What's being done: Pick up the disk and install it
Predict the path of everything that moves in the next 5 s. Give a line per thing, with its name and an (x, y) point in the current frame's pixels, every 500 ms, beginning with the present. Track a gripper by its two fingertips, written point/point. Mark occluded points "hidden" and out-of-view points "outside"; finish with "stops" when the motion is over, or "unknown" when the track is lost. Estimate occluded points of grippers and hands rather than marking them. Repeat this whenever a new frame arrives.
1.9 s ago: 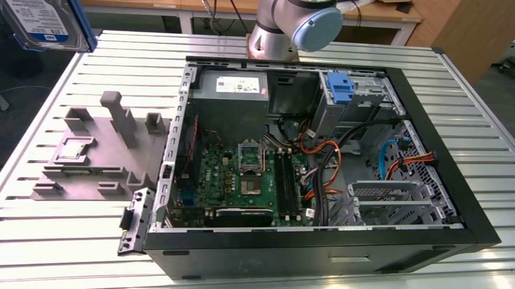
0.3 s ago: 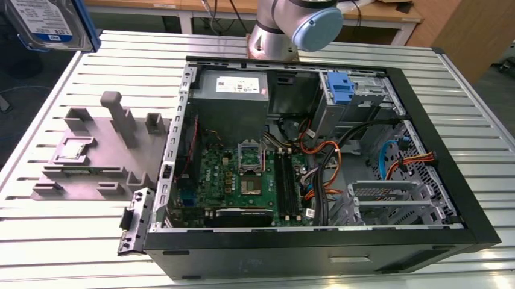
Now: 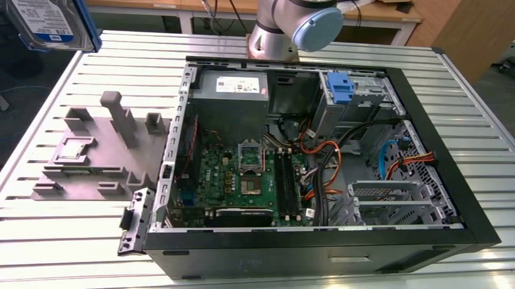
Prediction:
hard disk in blue caddy: (45, 11) (48, 11) (51, 12) (54, 12) (57, 12) (60, 12) (63, 12) (66, 12) (68, 12) stops

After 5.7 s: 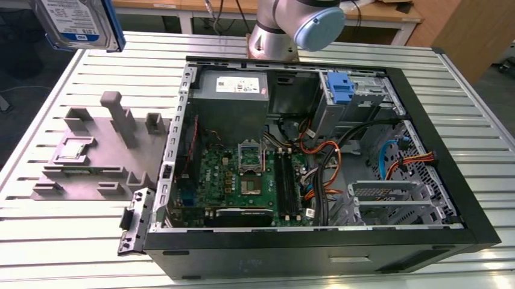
hard disk in blue caddy: (72, 11) (71, 9) (71, 8) (71, 8) (70, 9) (69, 10) (69, 11) (71, 11) (75, 11) (79, 11) (83, 11)

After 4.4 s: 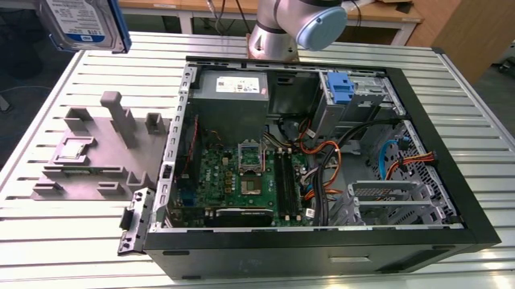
hard disk in blue caddy: (78, 11) (83, 11) (87, 11) (92, 12) (91, 14) (90, 16) (88, 19) (91, 20) (95, 21) (101, 22) (108, 22)

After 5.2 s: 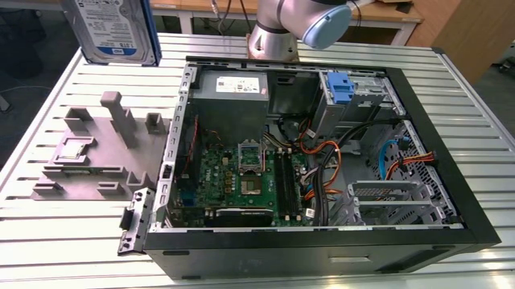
hard disk in blue caddy: (110, 22) (117, 22) (124, 22) (130, 22) (136, 23) (142, 23) (148, 23) (154, 23) (160, 23) (165, 23) (167, 22)

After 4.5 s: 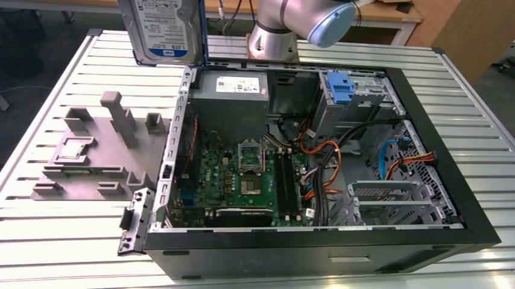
hard disk in blue caddy: (165, 23) (167, 22) (167, 23) (167, 26) (168, 27) (171, 28) (179, 29) (186, 29) (193, 30) (199, 30) (204, 30)

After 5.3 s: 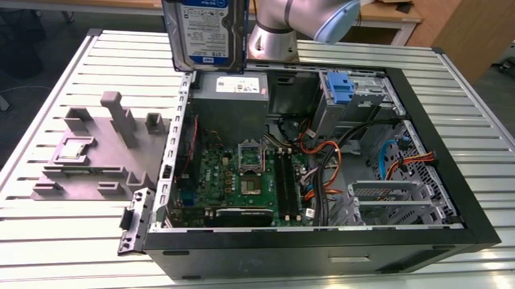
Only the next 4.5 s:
hard disk in blue caddy: (207, 31) (212, 29) (215, 30) (216, 32) (217, 35) (219, 38) (223, 39) (232, 40) (239, 41) (243, 41)
black robot gripper: outside outside (183, 3)/(185, 0) (184, 5)/(186, 1) (185, 8)/(188, 2) (187, 11)/(190, 4) (192, 13)/(194, 6) (200, 14)/(203, 7) (209, 14)/(211, 8) (214, 14)/(216, 8)

